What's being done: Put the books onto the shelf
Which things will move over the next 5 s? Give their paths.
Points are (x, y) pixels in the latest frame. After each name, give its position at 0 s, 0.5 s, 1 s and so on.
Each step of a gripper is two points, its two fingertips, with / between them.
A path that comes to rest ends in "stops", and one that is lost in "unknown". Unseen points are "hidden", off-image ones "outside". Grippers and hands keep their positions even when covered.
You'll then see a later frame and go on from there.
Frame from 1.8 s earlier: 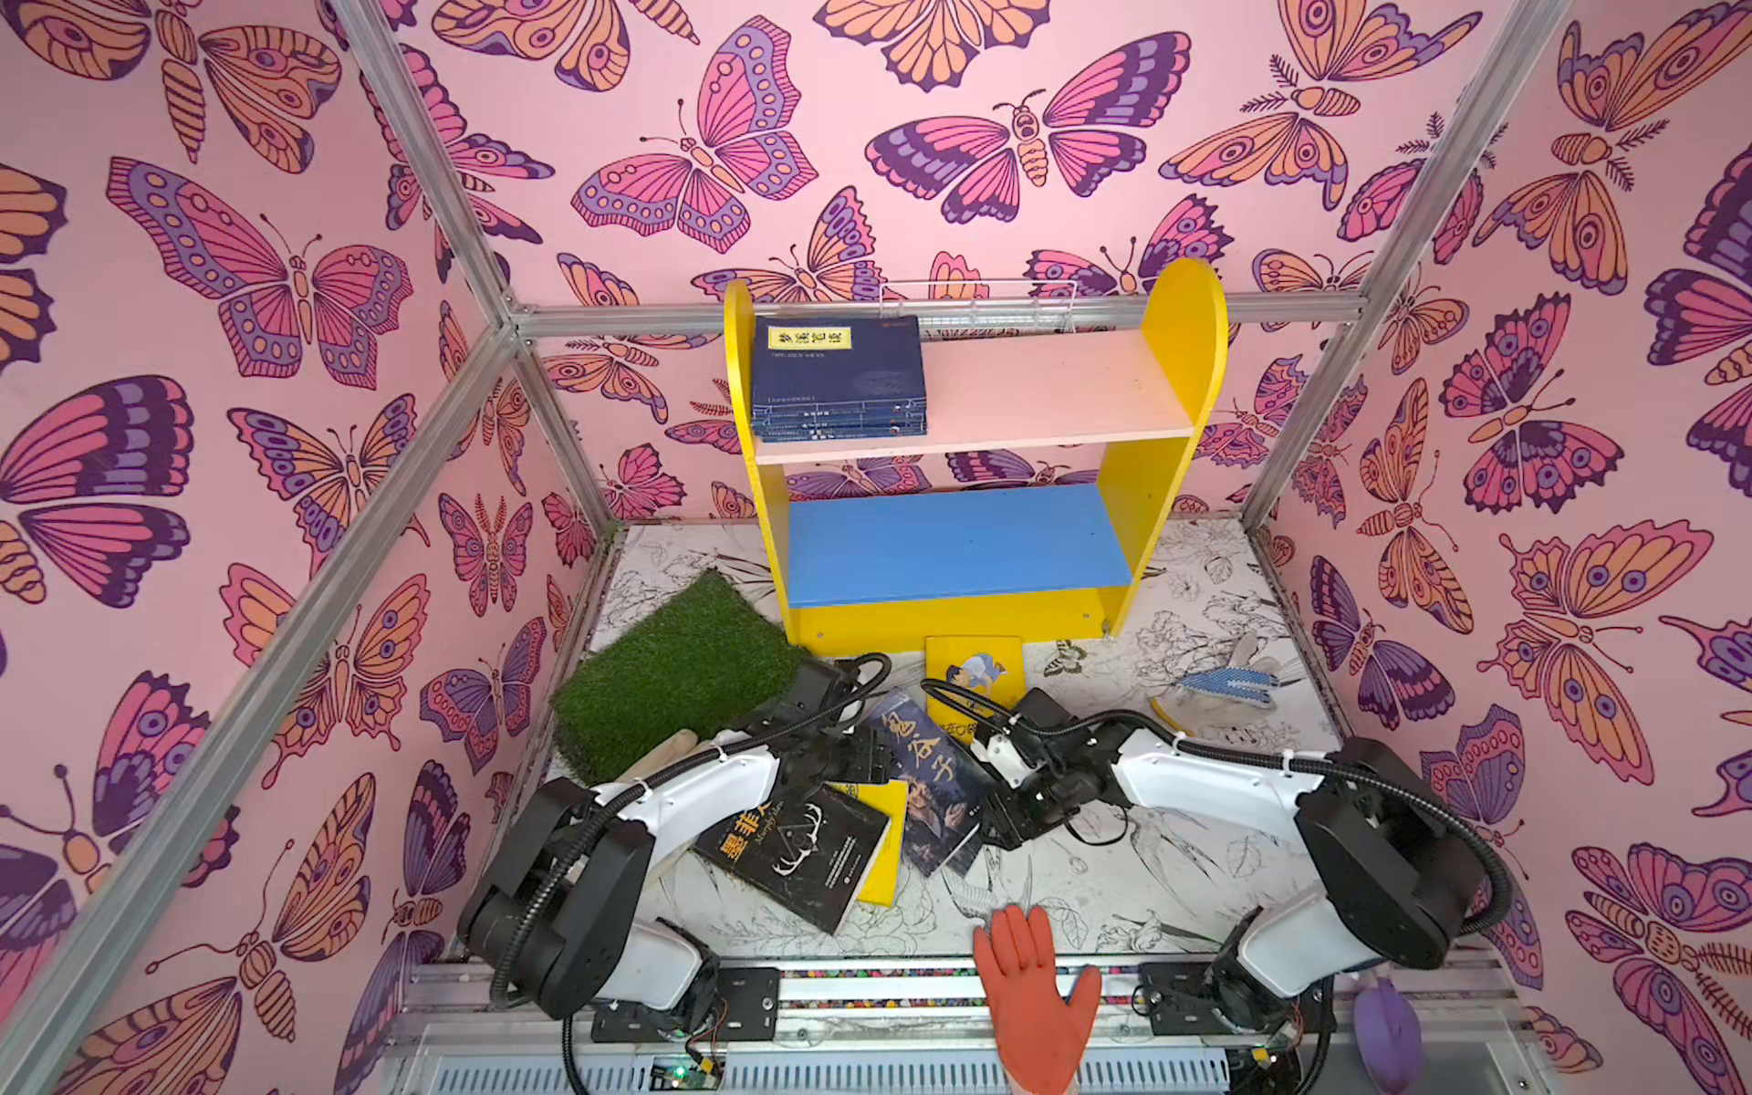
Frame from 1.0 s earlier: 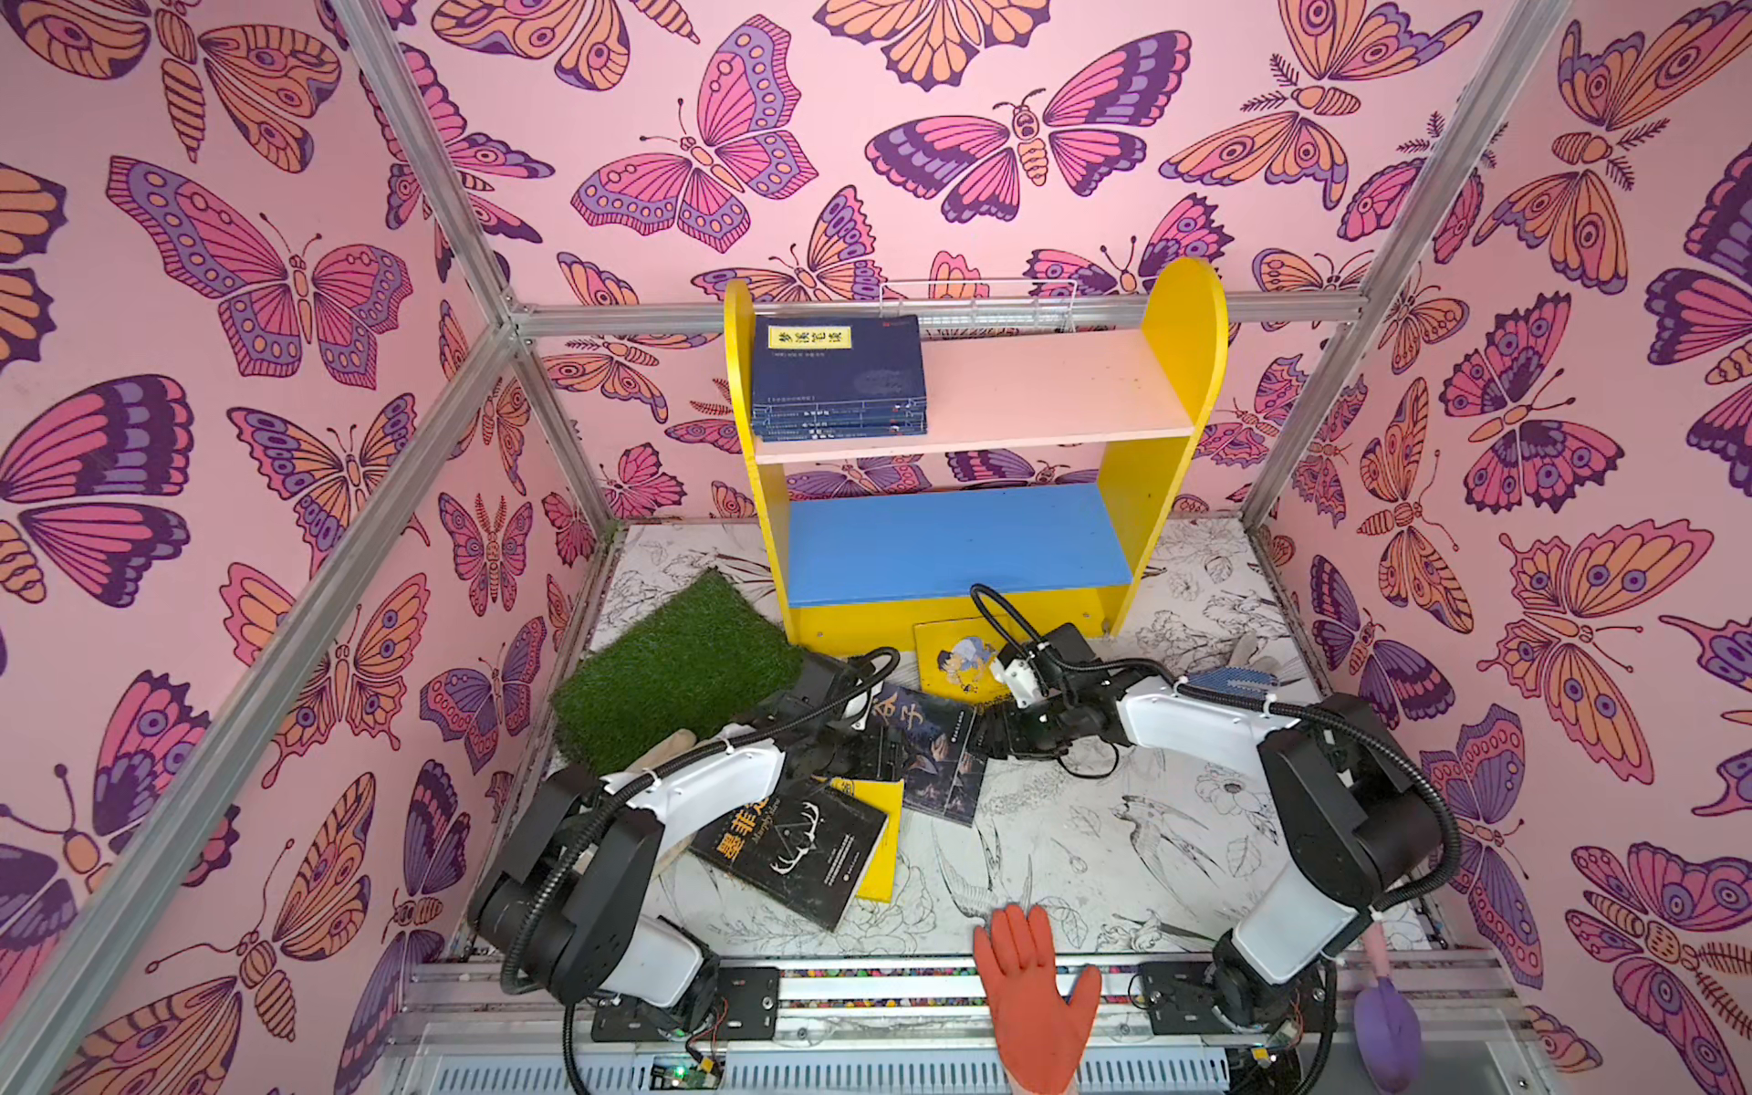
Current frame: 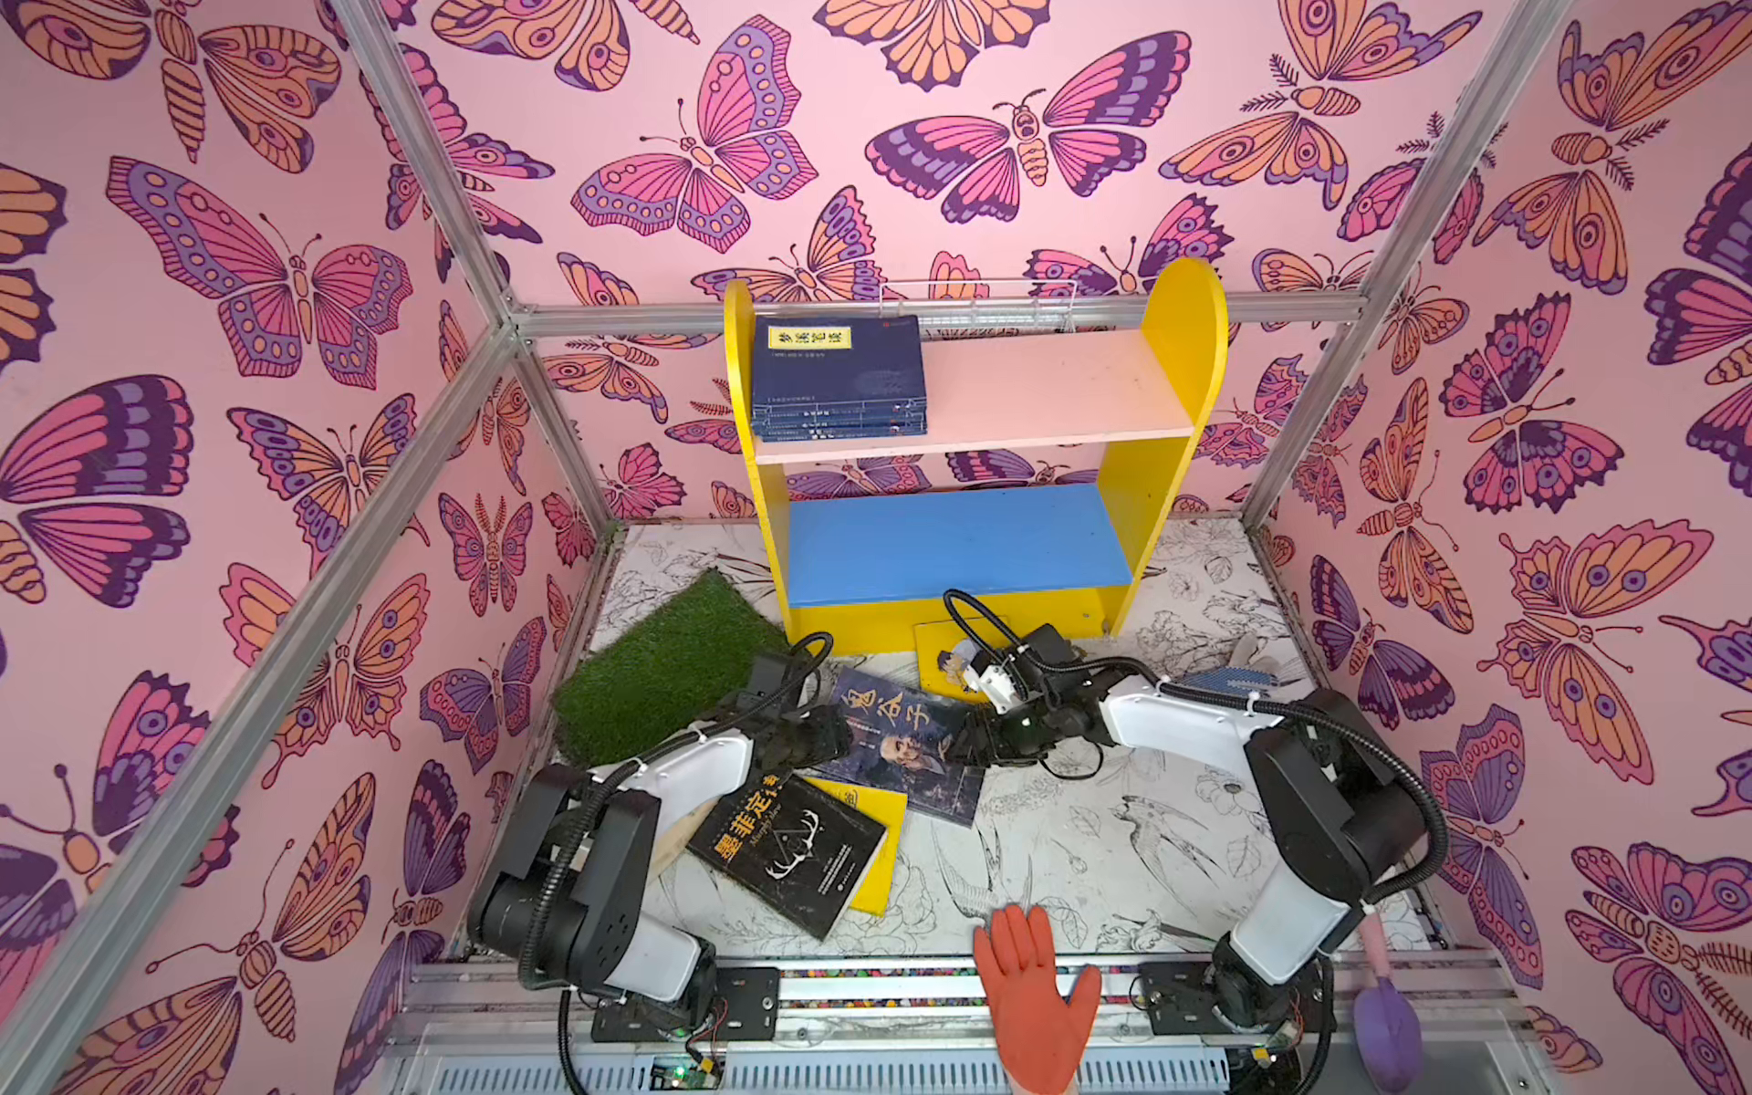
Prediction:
dark blue portrait book: (898, 731) (901, 734) (911, 723) (923, 706) (930, 669) (924, 653) (921, 633) (923, 608) (925, 583) (908, 556) (884, 541)
robot's left gripper: (813, 748)/(852, 735) (822, 753)/(851, 744) (832, 750)/(860, 739) (824, 711)/(858, 686) (848, 712)/(872, 685) (868, 680)/(871, 675) (857, 645)/(859, 642) (860, 631)/(863, 629) (841, 648)/(854, 638) (777, 703)/(796, 681) (773, 724)/(793, 700)
robot's right gripper: (947, 760)/(974, 759) (943, 736)/(968, 741) (942, 715)/(956, 718) (976, 710)/(979, 712) (976, 674)/(978, 675) (978, 681)/(987, 689) (991, 688)/(1001, 703) (980, 672)/(980, 681) (980, 640)/(981, 641) (959, 594)/(962, 594) (930, 572)/(933, 574)

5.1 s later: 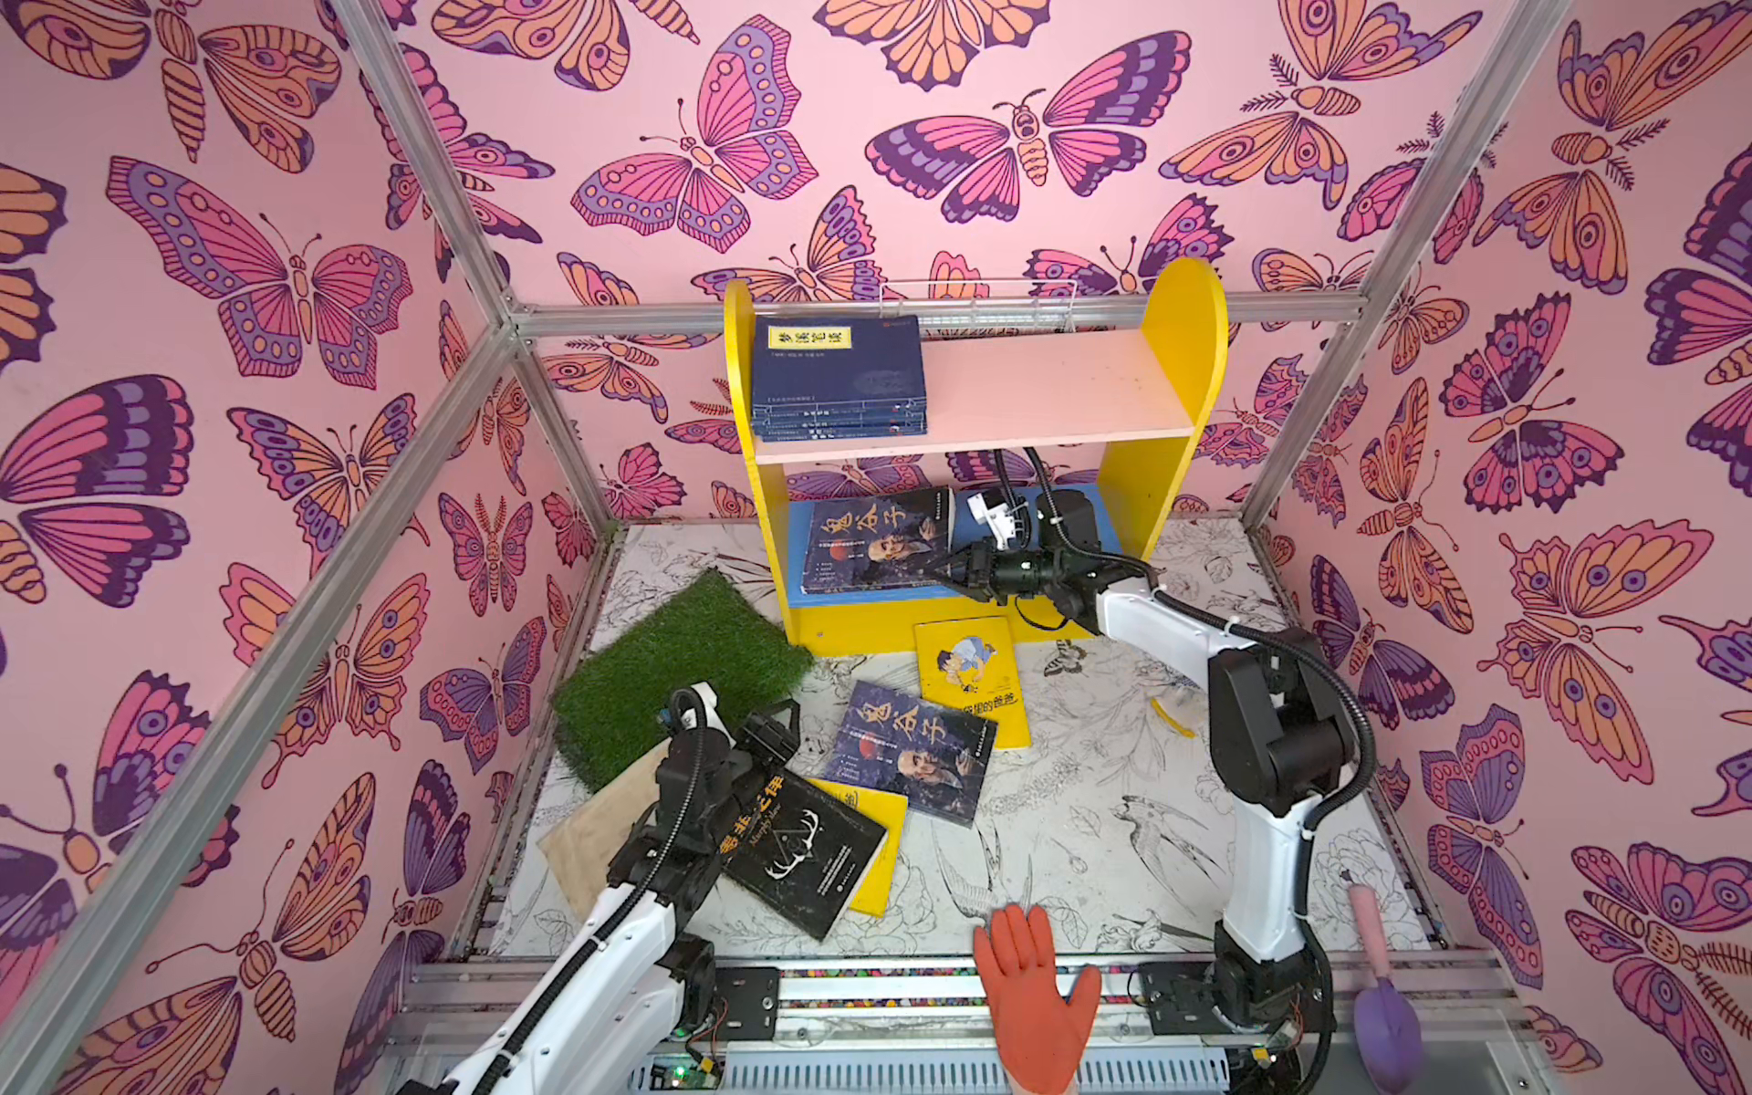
dark blue portrait book: (909, 750) (909, 750) (909, 750) (909, 750) (909, 750) (909, 750) (901, 741) (901, 707) (907, 668) (909, 649) (903, 638)
robot's left gripper: (774, 726)/(793, 702) (774, 728)/(794, 704) (777, 732)/(797, 707) (776, 730)/(801, 703) (786, 714)/(817, 691) (818, 737)/(855, 721) (830, 742)/(865, 728) (850, 730)/(882, 718) (835, 709)/(863, 682) (854, 674)/(856, 668) (846, 660)/(847, 657)
robot's right gripper: (926, 571)/(928, 573) (912, 566)/(914, 569) (912, 566)/(914, 569) (916, 562)/(947, 574) (968, 658)/(1006, 657) (968, 781)/(1003, 786) (942, 760)/(969, 770) (937, 698)/(941, 700) (950, 671)/(952, 674) (950, 645)/(951, 648) (963, 649)/(970, 661)

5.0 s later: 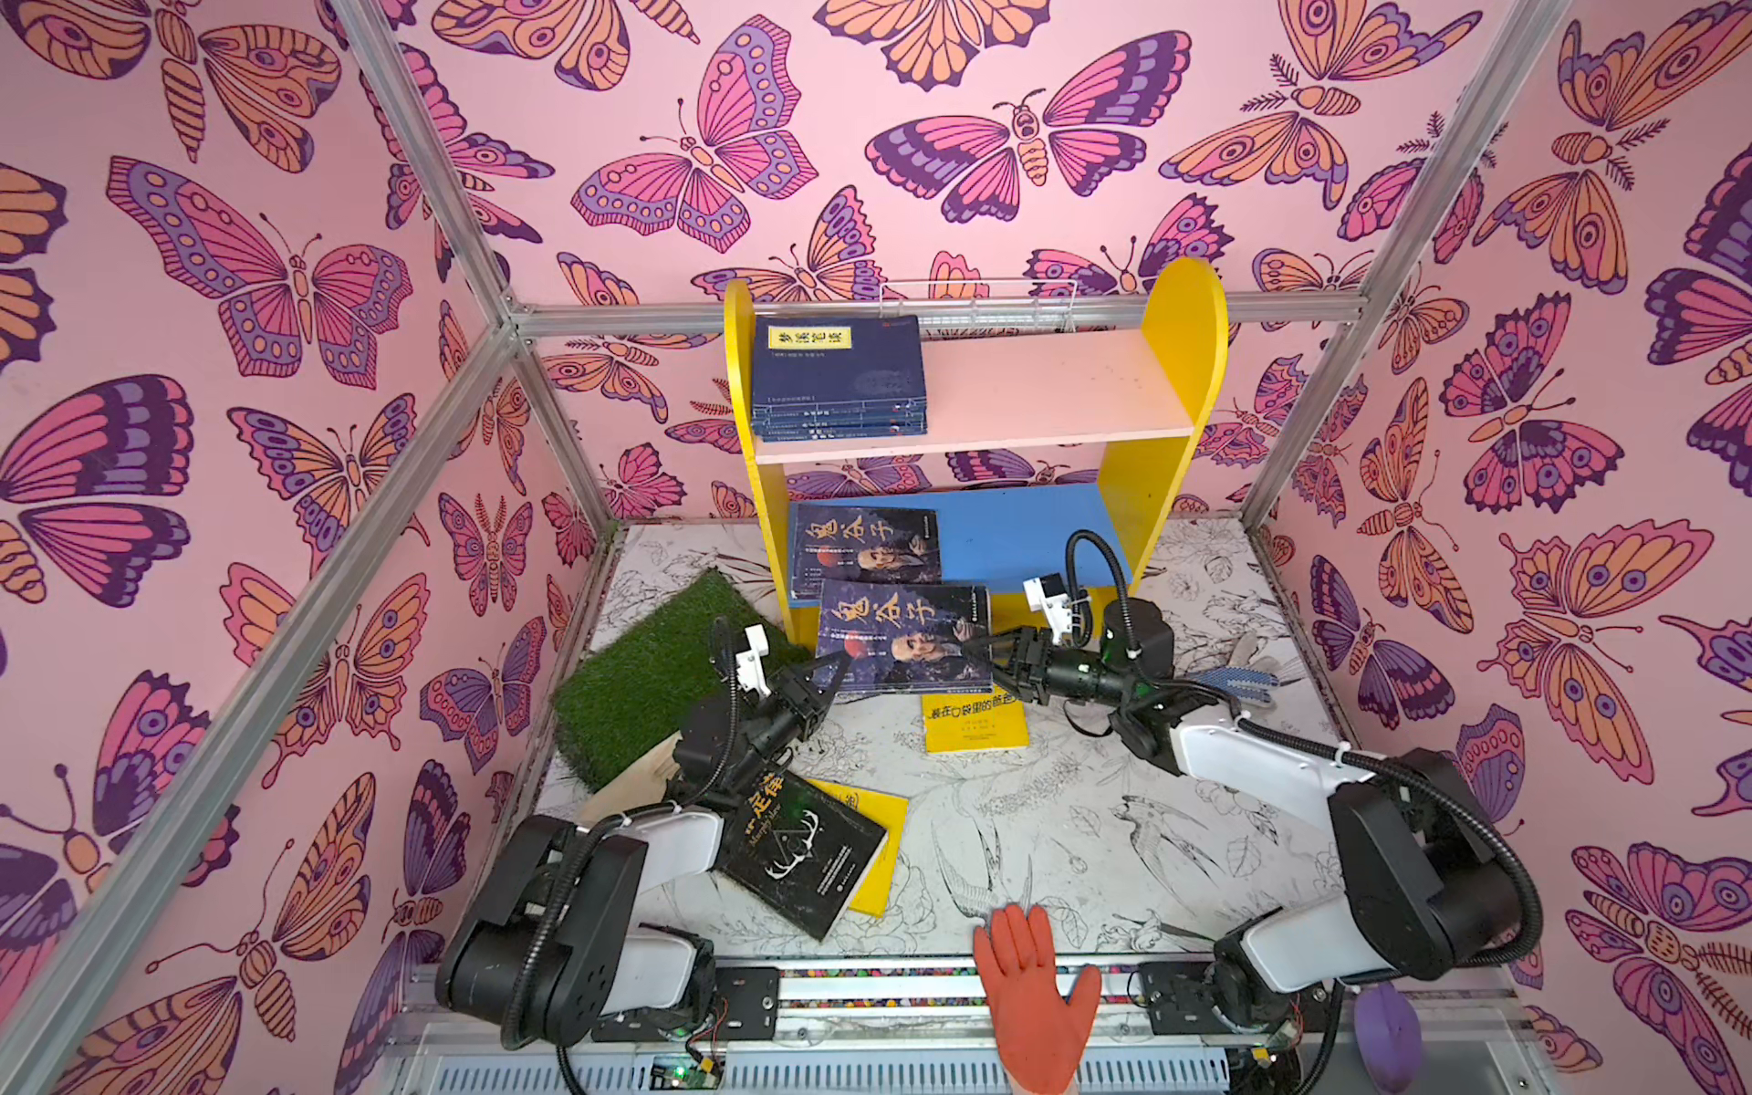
dark blue portrait book: (903, 638) (892, 616) (887, 616) (885, 548) (865, 542) stops
robot's left gripper: (846, 660)/(847, 657) (834, 639)/(835, 637) (825, 643)/(833, 634) (764, 737)/(779, 712) (758, 752)/(775, 726) (759, 755)/(777, 729) (761, 754)/(779, 728) (787, 726)/(811, 705) (880, 711)/(924, 697) (921, 709)/(960, 700) (956, 714)/(958, 714)
robot's right gripper: (963, 649)/(970, 661) (961, 651)/(966, 663) (957, 643)/(958, 646) (957, 567)/(958, 569) (925, 563)/(927, 566) (920, 557)/(922, 560) (932, 547)/(951, 558) (994, 609)/(1022, 615) (1008, 710)/(1039, 721) (991, 702)/(1016, 714) (992, 704)/(1014, 717)

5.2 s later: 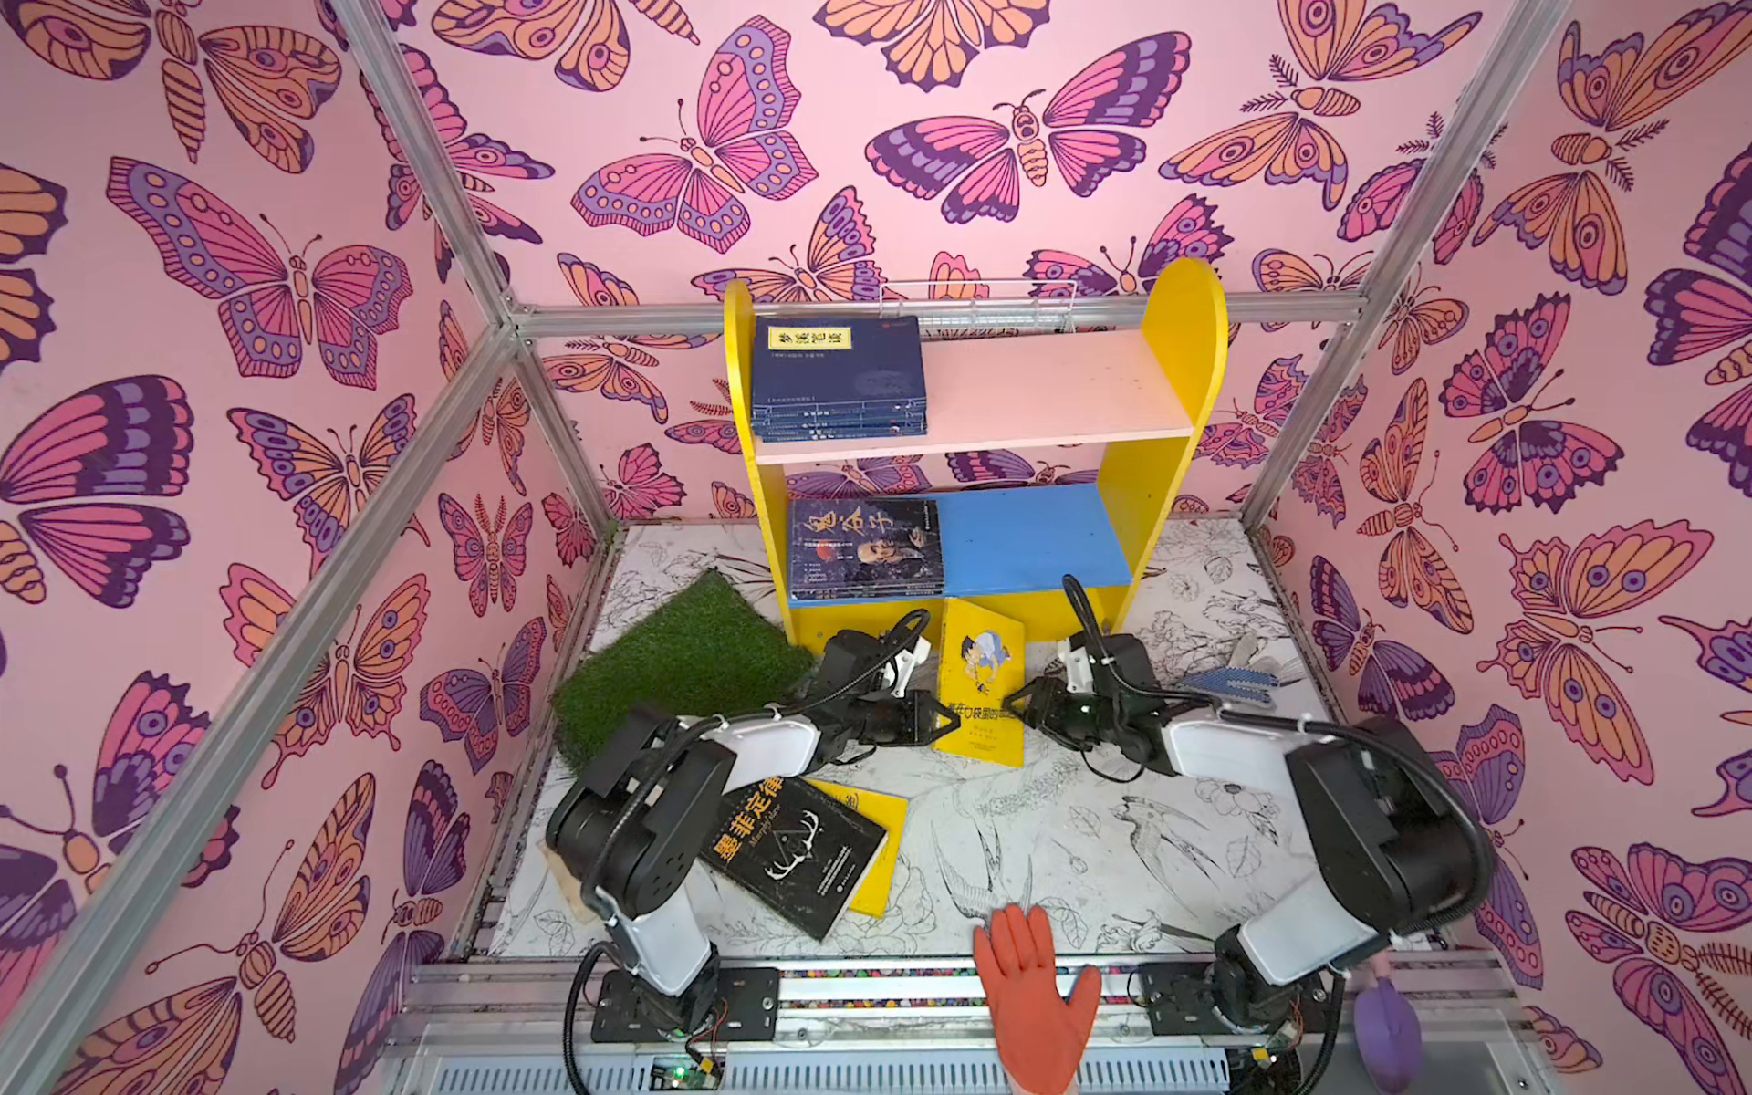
yellow cartoon book: (980, 682) (975, 616) (906, 559) (915, 552) (944, 555) (937, 583) (915, 605) (906, 609) (892, 597) (879, 586) (878, 553)
robot's left gripper: (956, 722)/(960, 722) (949, 670)/(953, 671) (914, 609)/(917, 607) (915, 603)/(918, 601) (888, 614)/(901, 604) (831, 623)/(847, 608) (854, 622)/(861, 615) (856, 616)/(858, 614) (836, 600)/(838, 598) (832, 597)/(834, 595) (746, 691)/(757, 664)
robot's right gripper: (1006, 703)/(1030, 717) (1035, 678)/(1058, 691) (956, 650)/(967, 655) (929, 610)/(932, 620) (950, 603)/(950, 606) (981, 634)/(981, 636) (969, 669)/(969, 670) (971, 641)/(972, 651) (952, 634)/(950, 645) (952, 632)/(952, 634) (951, 580)/(951, 582)

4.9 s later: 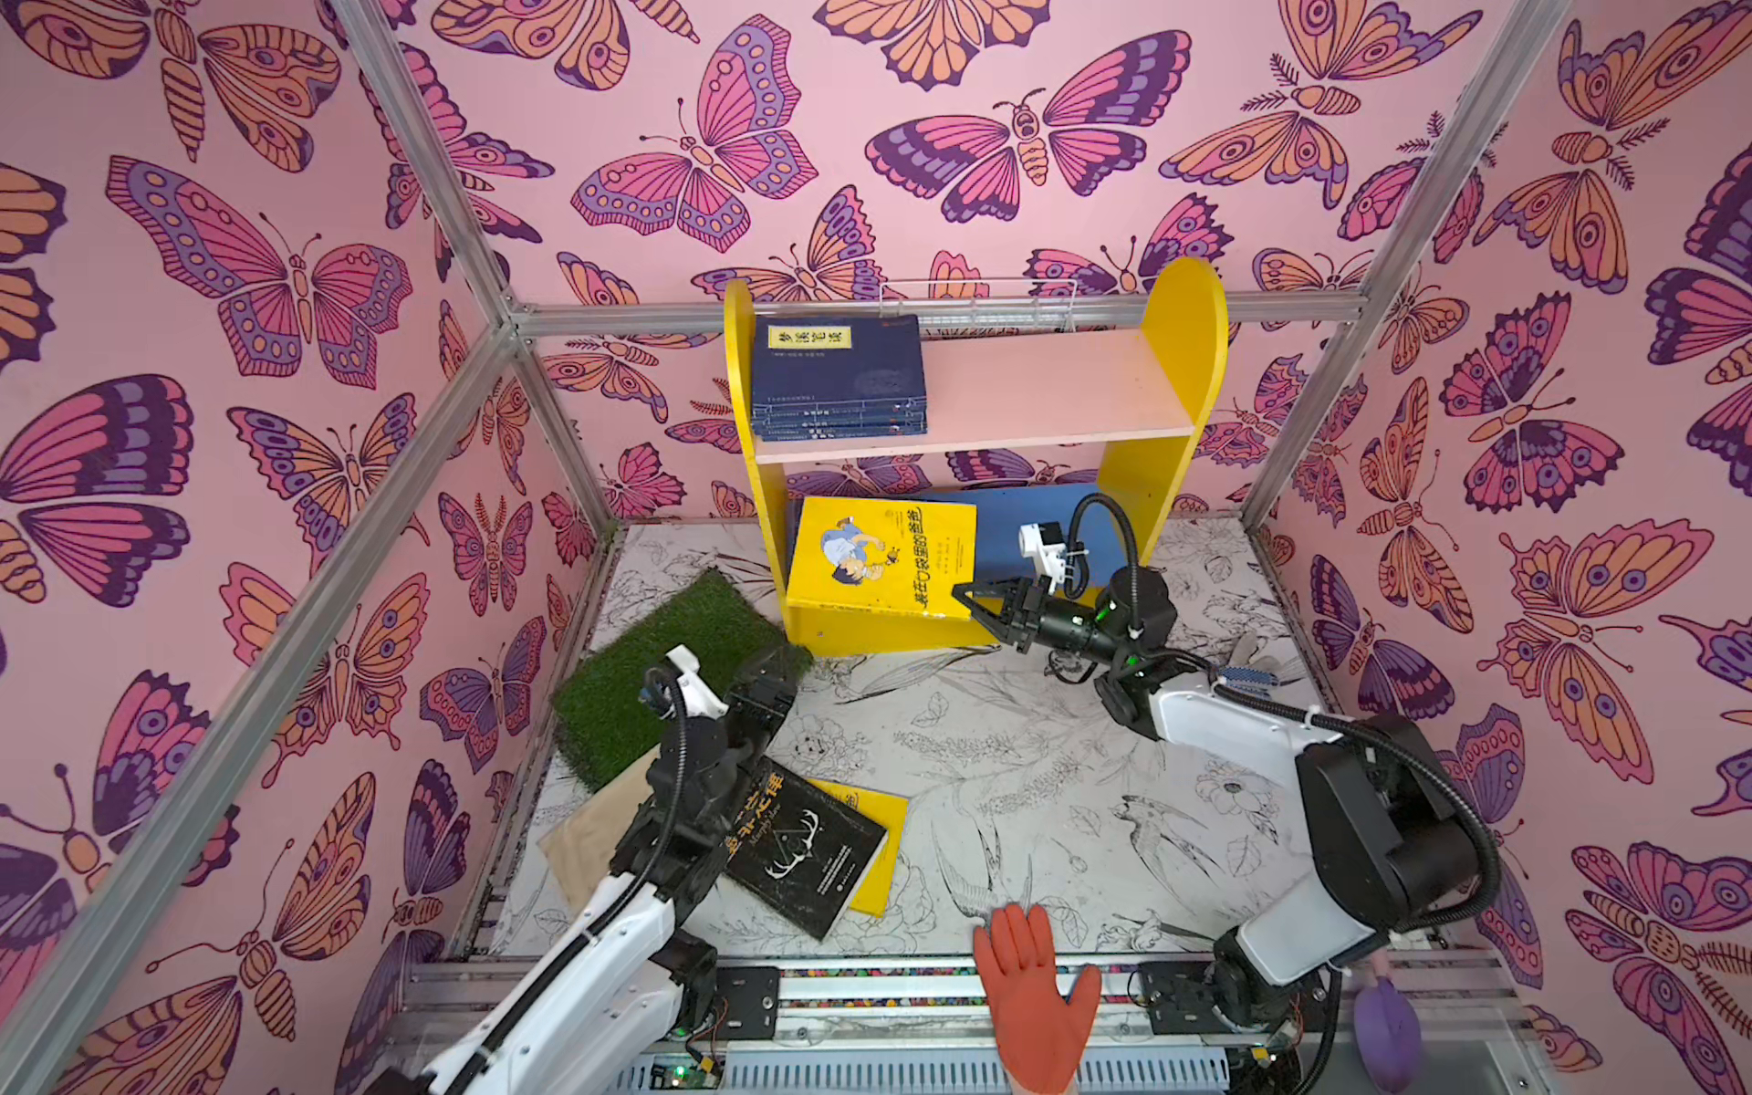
robot's left gripper: (771, 663)/(784, 640) (714, 779)/(727, 745) (714, 781)/(727, 748) (716, 784)/(730, 751) (717, 783)/(731, 750) (720, 783)/(735, 750) (721, 783)/(735, 750) (714, 766)/(736, 733) (696, 814)/(726, 766) (718, 827)/(749, 790) (732, 825)/(763, 795)
robot's right gripper: (954, 592)/(954, 595) (929, 563)/(930, 566) (929, 556)/(930, 558) (930, 554)/(931, 555) (928, 544)/(939, 556) (926, 561)/(950, 568) (911, 567)/(938, 568) (965, 588)/(1007, 583) (879, 830)/(905, 787) (900, 851)/(920, 803) (904, 865)/(923, 818)

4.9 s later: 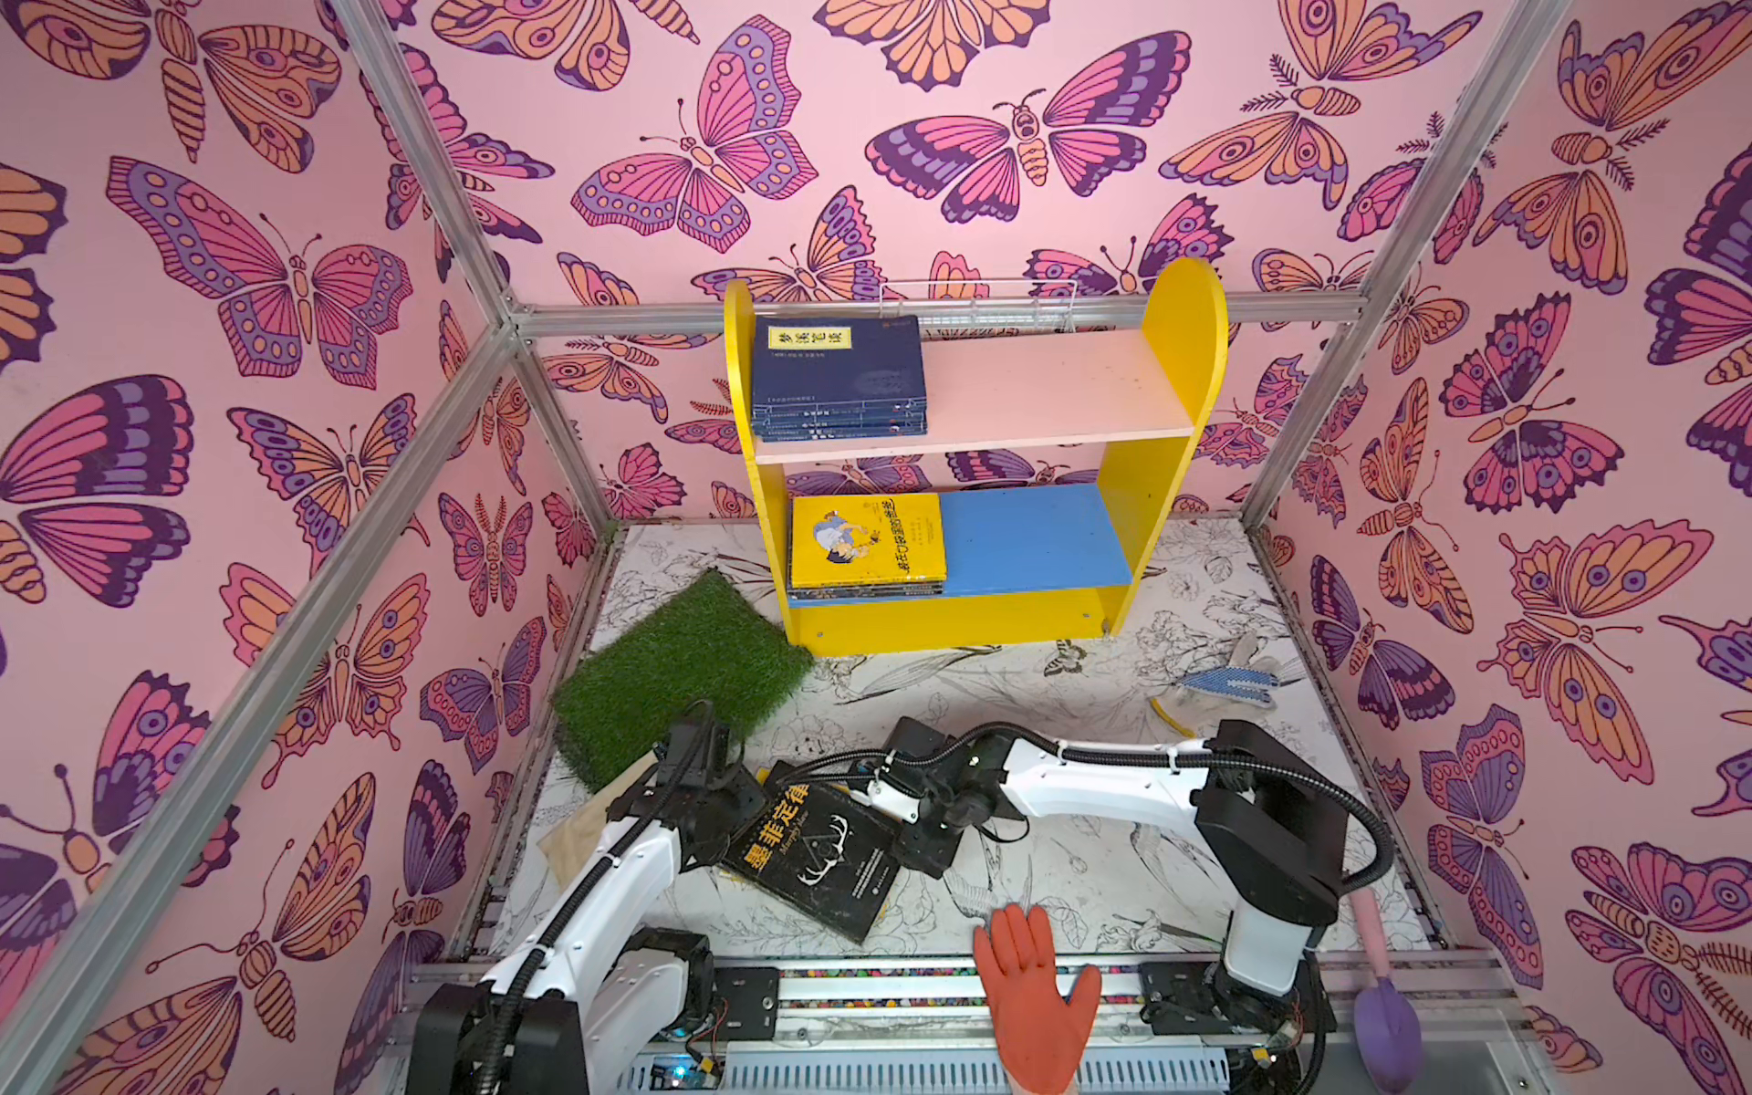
black antler book: (819, 851) (829, 832) (909, 799) (925, 805) (909, 799) (923, 772) (936, 766) (931, 723) (933, 714) stops
yellow cartoon book: (816, 843) (824, 838) (901, 802) (920, 808) (917, 805) (933, 783) stops
robot's left gripper: (730, 827)/(762, 796) (764, 782)/(792, 761) (835, 763)/(865, 752) (845, 786)/(874, 775) (840, 791)/(870, 779) (854, 796)/(869, 790) (869, 787)/(876, 784) (877, 745)/(883, 740) stops
robot's right gripper: (904, 865)/(923, 818) (910, 860)/(931, 821) (946, 768)/(977, 743) (1021, 786)/(1061, 764) (998, 798)/(1037, 780) (992, 706)/(1033, 700) (1004, 765)/(1040, 765) (1000, 747)/(1028, 755) (998, 730)/(1018, 743) (1002, 702)/(1010, 713) (1007, 684)/(1008, 687)

